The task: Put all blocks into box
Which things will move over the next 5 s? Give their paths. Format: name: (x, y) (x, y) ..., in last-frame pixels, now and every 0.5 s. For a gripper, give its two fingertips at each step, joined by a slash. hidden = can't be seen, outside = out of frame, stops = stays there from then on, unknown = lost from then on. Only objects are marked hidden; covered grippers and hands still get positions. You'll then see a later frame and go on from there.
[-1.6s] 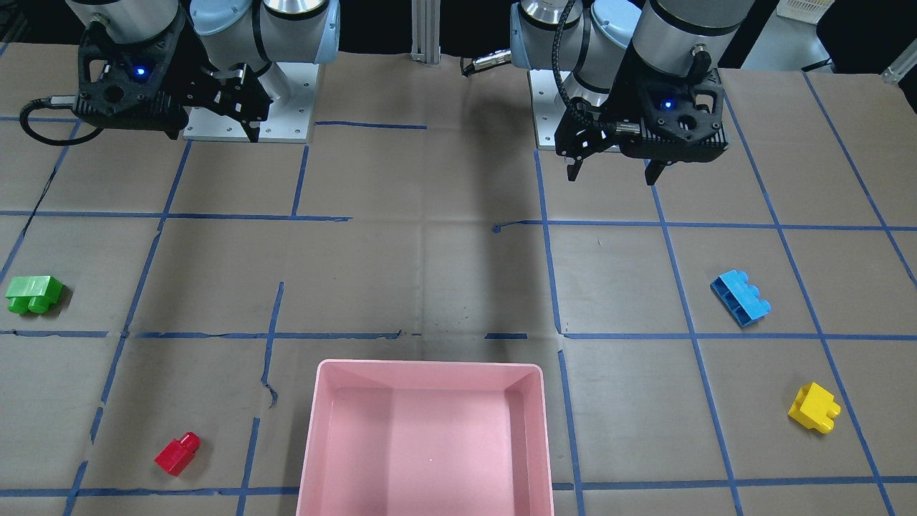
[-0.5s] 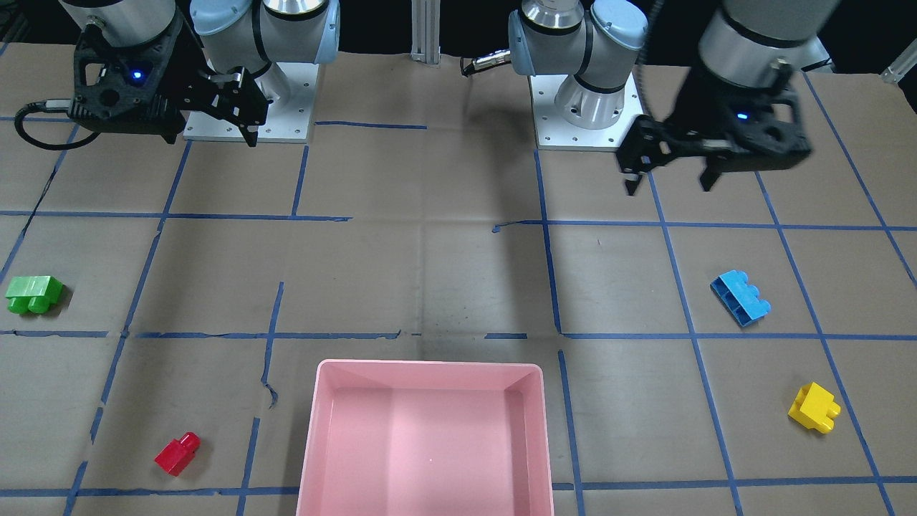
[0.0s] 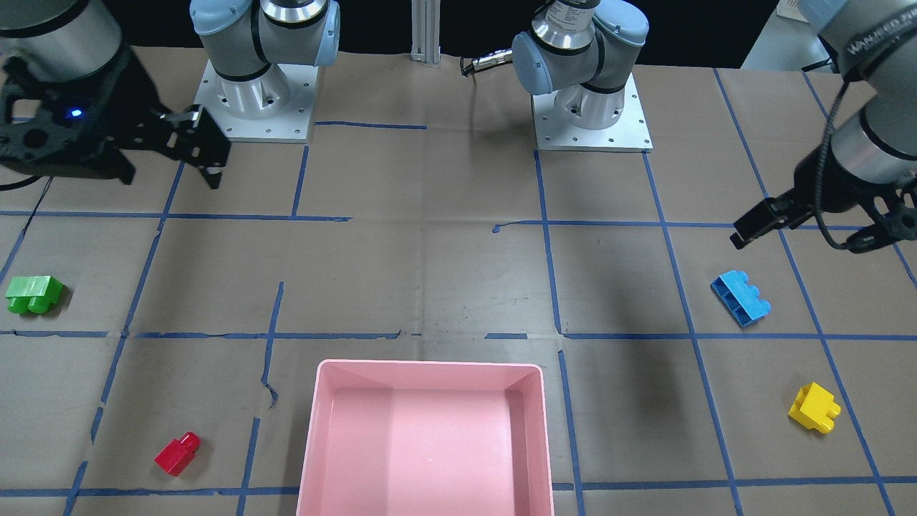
blue block: (741, 298) (741, 298) (741, 298) (741, 298) (743, 297) (744, 296) (719, 299) (633, 333) (521, 396) (465, 429) (472, 424)
green block: (34, 295) (34, 295) (34, 295) (34, 295) (34, 295) (34, 295) (34, 295) (30, 295) (19, 296) (10, 300) (11, 310)
robot's left gripper: (780, 225)/(731, 242) (789, 266)/(748, 281) (774, 283)/(737, 297) (759, 290)/(724, 303) (749, 296)/(724, 304) (745, 300)/(738, 302) (733, 305)/(725, 306) (647, 333)/(636, 330) (529, 398)/(518, 393) (500, 426)/(478, 415) (604, 434)/(539, 409)
robot's right gripper: (215, 182)/(136, 178) (66, 218)/outside outside outside (26, 295)/outside (37, 300)/outside (51, 298)/outside (52, 293)/outside (45, 291)/(3, 287) (14, 296)/outside outside

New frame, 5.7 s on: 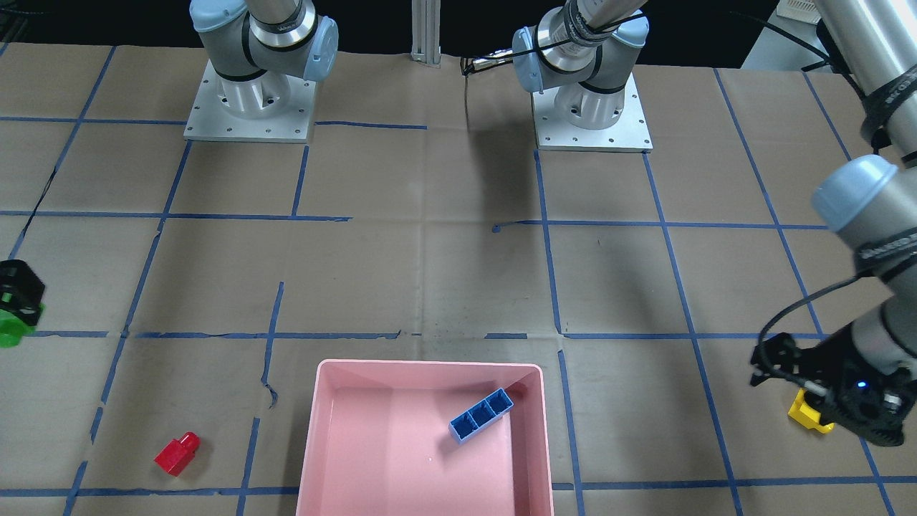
green block: (13, 324) (125, 365) (236, 407) (348, 448) (356, 454) stops
yellow block: (814, 409) (814, 409) (814, 410) (814, 411) (788, 403) (748, 397) (649, 416) (550, 435) (493, 456) (504, 480) (504, 480)
robot's left gripper: (812, 419)/(749, 384) (867, 428)/(812, 387) (848, 428)/(799, 390) (834, 425)/(794, 395) (825, 416)/(794, 392) (766, 403)/(729, 380) (638, 414)/(596, 403) (520, 425)/(479, 418) (526, 406)/(464, 396) (585, 318)/(517, 311) (645, 209)/(575, 207)
robot's right gripper: (38, 319)/outside (210, 332)/(152, 333) (352, 382)/(301, 382) (388, 430)/(337, 430) (392, 429)/(326, 429) (324, 409)/(250, 408) (204, 433)/(130, 429) (188, 452)/(134, 426) (203, 455)/(159, 423) (205, 453)/(170, 426) (191, 451)/(175, 439)

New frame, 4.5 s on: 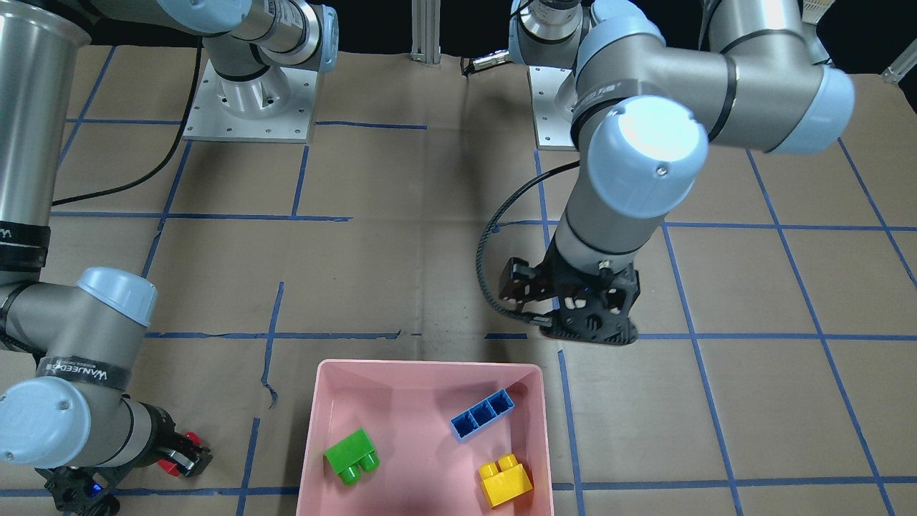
red block: (178, 454) (165, 461) (210, 455) (291, 442) (372, 429) (393, 427) (403, 426) (405, 413) (406, 400) (383, 412) (385, 413)
robot's left gripper: (585, 318)/(517, 311) (645, 209)/(575, 207) (677, 152)/(608, 152) (679, 143)/(610, 140) (679, 140)/(609, 136) (681, 134)/(612, 132) stops
robot's right gripper: (205, 453)/(170, 426) (191, 451)/(175, 439) (164, 459)/(144, 447) (300, 416)/(275, 409) (403, 414)/(380, 410) (419, 424)/(374, 417) (419, 417)/(354, 406) (416, 404)/(352, 399) (415, 384)/(353, 393) (391, 394)/(329, 411) (380, 399)/(317, 413)

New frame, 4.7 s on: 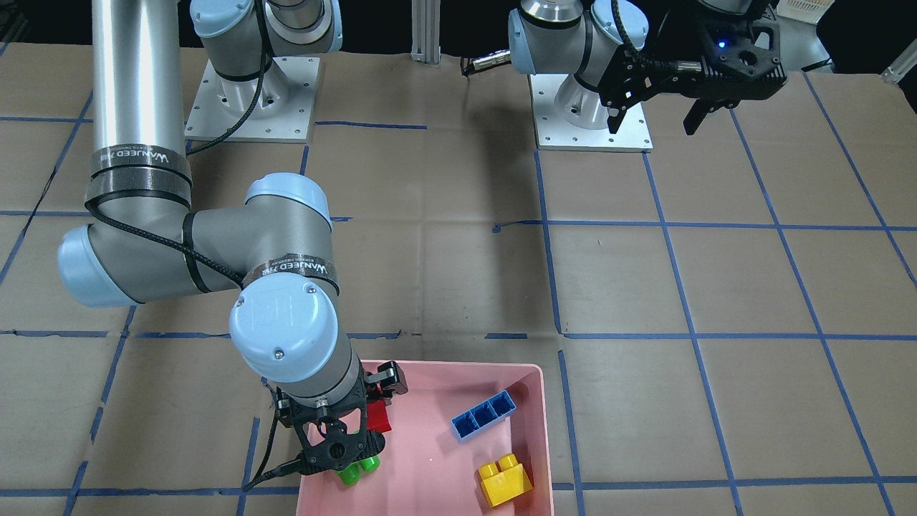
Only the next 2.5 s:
red block: (375, 416) (390, 411) (405, 406) (420, 402) stops
robot's right gripper: (385, 397)/(322, 414) (379, 401)/(315, 410) (357, 387)/(289, 388) (286, 287)/(213, 284) (258, 174)/(187, 169) (258, 158)/(187, 152)

